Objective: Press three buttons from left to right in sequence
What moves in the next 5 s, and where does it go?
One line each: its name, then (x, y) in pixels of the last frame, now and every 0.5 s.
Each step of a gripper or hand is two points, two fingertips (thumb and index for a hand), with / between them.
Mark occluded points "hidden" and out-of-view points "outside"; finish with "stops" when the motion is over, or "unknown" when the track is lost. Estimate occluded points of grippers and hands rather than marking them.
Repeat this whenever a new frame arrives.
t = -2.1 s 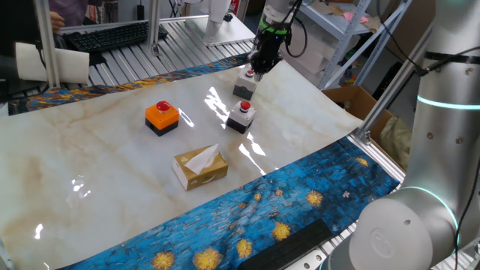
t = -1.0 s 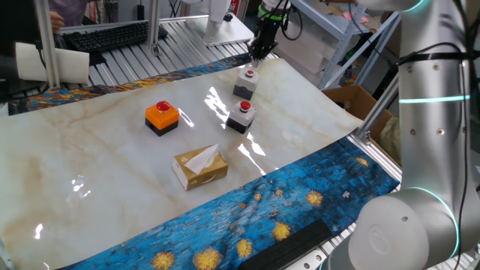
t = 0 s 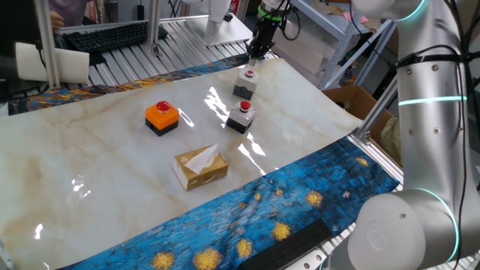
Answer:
gripper: (250, 66)/(250, 66) (249, 65)/(249, 65) (248, 67)/(252, 67) (239, 65)/(255, 65) (234, 63)/(255, 65) (234, 65)/(251, 67) (232, 66)/(250, 68) (232, 66)/(249, 68) stops

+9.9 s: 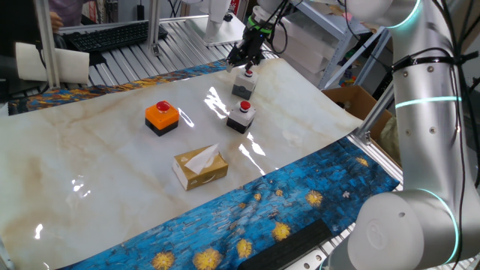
gripper: (227, 72)/(243, 73) (230, 70)/(247, 70) (232, 69)/(245, 68) (238, 70)/(242, 69) (245, 70)/(245, 70) (246, 73)/(246, 73) stops

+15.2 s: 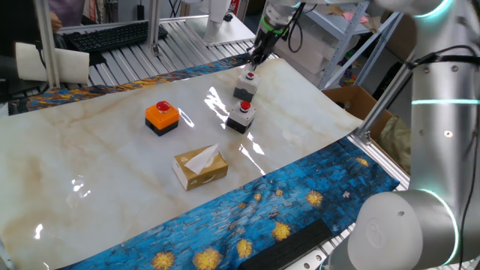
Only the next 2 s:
human hand: (59, 19)/(61, 25) (59, 19)/(61, 25) (60, 19)/(64, 25) (116, 19)/(127, 17) (135, 25)/(143, 26)
gripper: (252, 69)/(253, 69) (257, 55)/(264, 52) (258, 54)/(269, 49) stops

